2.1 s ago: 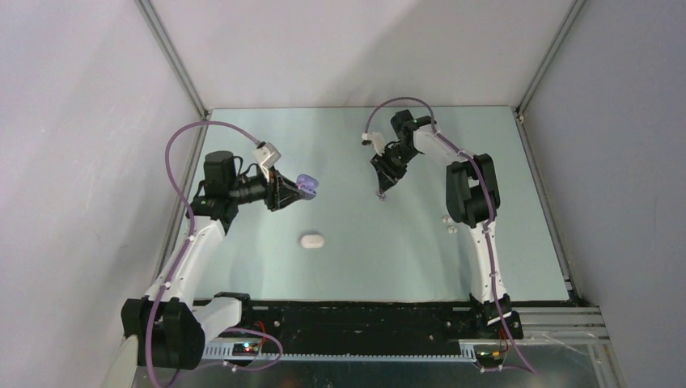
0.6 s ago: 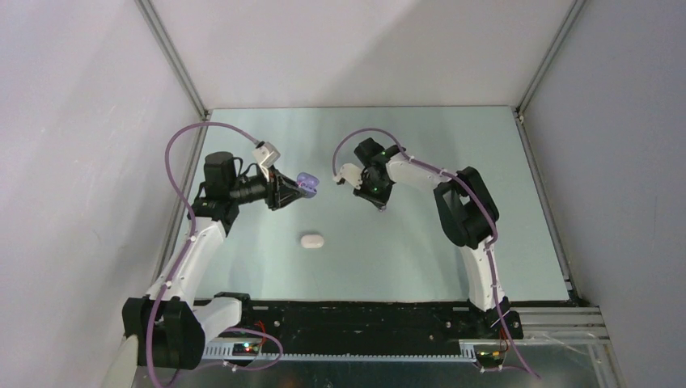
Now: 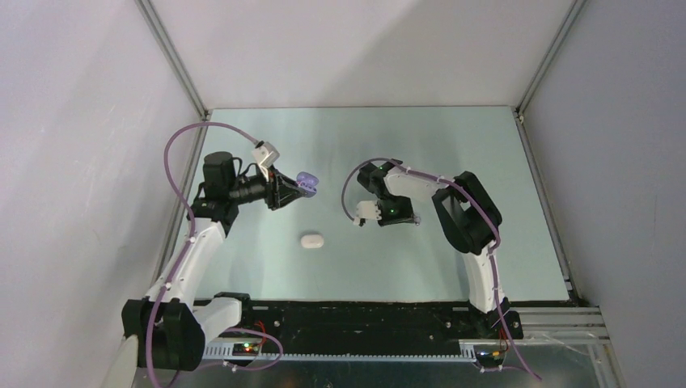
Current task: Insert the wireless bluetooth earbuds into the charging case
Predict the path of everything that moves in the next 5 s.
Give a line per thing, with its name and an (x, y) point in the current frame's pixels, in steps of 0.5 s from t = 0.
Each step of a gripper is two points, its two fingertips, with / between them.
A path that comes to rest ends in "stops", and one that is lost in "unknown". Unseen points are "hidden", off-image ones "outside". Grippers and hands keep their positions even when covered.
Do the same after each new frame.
purple earbud: (416, 221) (417, 221) (417, 221) (415, 222) (410, 224) (406, 225) (403, 225) (403, 226) (403, 226) (412, 223) (418, 211)
robot's right gripper: (413, 221)/(412, 217) (395, 199)/(403, 187) (421, 213)/(427, 212) (422, 220)/(425, 219) (414, 223)/(417, 221) (405, 223)/(409, 221) (403, 228)/(406, 225) (397, 214)/(399, 212) (398, 226)/(400, 225) (407, 222)/(410, 221) (411, 220)/(412, 220)

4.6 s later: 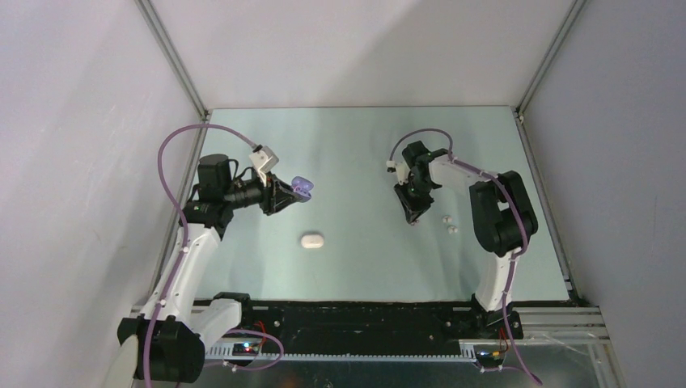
purple earbud: (414, 222) (419, 209) (423, 195) hidden (396, 194) (372, 229) (364, 245) stops
robot's left gripper: (295, 191)/(299, 196) (295, 191)/(299, 196) (296, 193)/(300, 198) (297, 187)/(301, 191) (301, 178)/(305, 183) (301, 186)/(305, 191) (298, 184)/(302, 188) (295, 188)/(300, 191) (290, 187)/(295, 190) stops
robot's right gripper: (408, 221)/(411, 220) (411, 221)/(412, 220) (420, 194)/(421, 193) (416, 183)/(418, 183) (395, 189)/(396, 188) (375, 225)/(370, 216) (376, 213)/(383, 191) (371, 233)/(367, 219) (365, 246)/(358, 238) (365, 249)/(359, 244) (364, 248)/(363, 247)

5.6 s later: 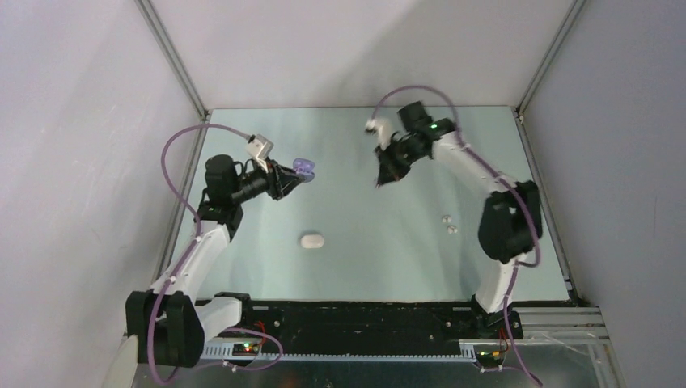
purple charging case: (303, 169) (310, 155) (314, 152) (317, 157) (320, 163) (318, 169) (316, 175) stops
purple earbud: (378, 185) (407, 198) (415, 205) (408, 209) stops
robot's left gripper: (299, 173)/(304, 176) (310, 152)/(315, 156) (309, 156)/(314, 160) (312, 158)/(317, 162) (316, 166)/(321, 170) (314, 172)/(318, 176) (312, 177)/(316, 181) stops
robot's right gripper: (379, 184)/(379, 184) (413, 177)/(413, 177) (420, 213)/(422, 213) (411, 207)/(425, 210) (394, 193)/(412, 186) (408, 193)/(412, 187) (412, 218)/(411, 211) (407, 198)/(407, 192) (404, 204)/(405, 197) (405, 207)/(406, 199) (405, 212)/(406, 204)

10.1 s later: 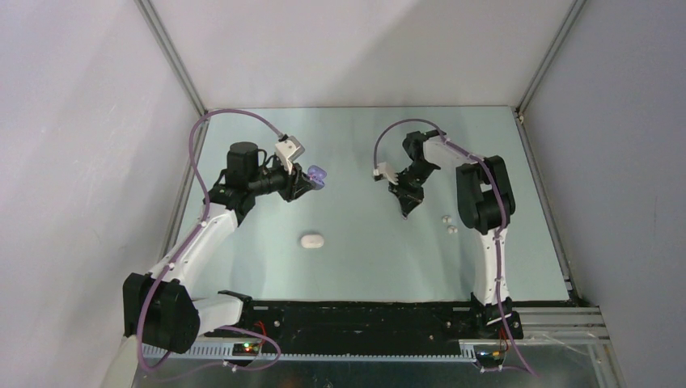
purple charging case: (315, 177) (318, 169) (323, 166) (326, 166) stops
purple earbud: (405, 215) (411, 196) (420, 194) (427, 200) (425, 200) (424, 200) (423, 200) (423, 200) (421, 201) (419, 205) (408, 208)
robot's left gripper: (311, 179)/(315, 184) (313, 172)/(318, 176) (316, 167)/(320, 172) (322, 168)/(326, 172) stops
robot's right gripper: (405, 213)/(405, 213) (406, 189)/(406, 189) (432, 207)/(432, 207) (428, 201)/(437, 203) (425, 201)/(437, 204) (415, 174)/(424, 171) (420, 192)/(424, 188) (425, 202)/(427, 199) (424, 203)/(425, 202) (420, 205)/(430, 202) (416, 206)/(428, 204)

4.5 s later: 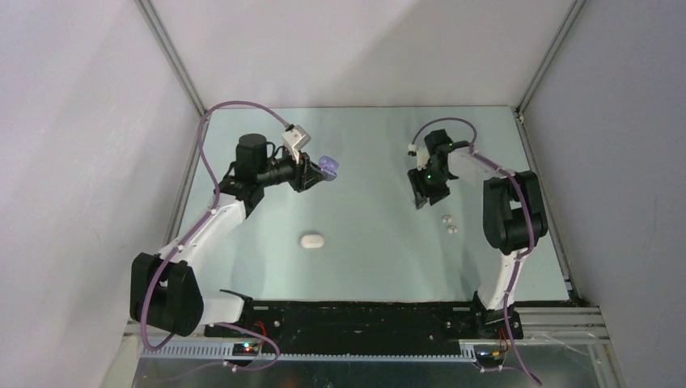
purple earbud: (419, 205) (408, 208) (408, 208) (408, 208) (408, 208) (408, 208) (412, 206) (398, 209) (385, 217) stops
robot's right gripper: (417, 208)/(429, 204) (417, 204)/(428, 202) (405, 198)/(410, 197) (398, 206)/(412, 201) (396, 211)/(413, 206) (401, 212)/(412, 209) (412, 206)/(414, 205) (395, 209)/(399, 210) (406, 202)/(411, 205) (400, 220)/(399, 214) (392, 225)/(386, 217)

